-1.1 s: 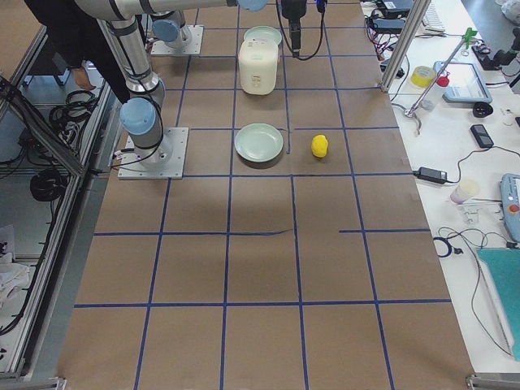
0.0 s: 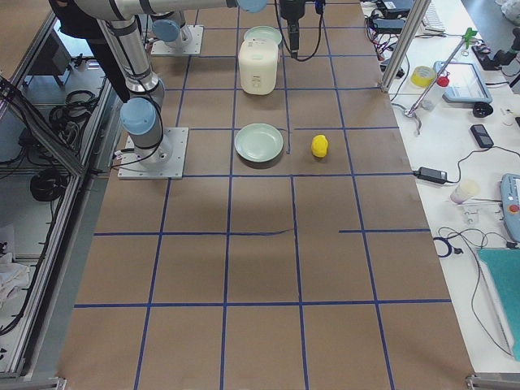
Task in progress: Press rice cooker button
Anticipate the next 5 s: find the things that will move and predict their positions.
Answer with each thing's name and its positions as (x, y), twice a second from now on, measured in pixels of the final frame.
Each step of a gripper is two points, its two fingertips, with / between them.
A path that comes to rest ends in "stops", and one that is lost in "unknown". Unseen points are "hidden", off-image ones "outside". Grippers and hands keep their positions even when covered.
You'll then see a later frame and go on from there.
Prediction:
white rice cooker lid: (259, 50) (259, 50) (259, 50) (259, 50) (259, 50) (259, 50) (259, 46) (260, 35) (261, 25) stops
black robot gripper: (293, 58)/(296, 58) (288, 54)/(291, 54) (281, 52)/(283, 52) (269, 54)/(272, 54) (261, 58)/(264, 58) (260, 59)/(262, 59) (265, 59)/(267, 59) (278, 57)/(280, 57) (291, 55)/(293, 55) (294, 57)/(296, 57) (297, 59)/(299, 59)

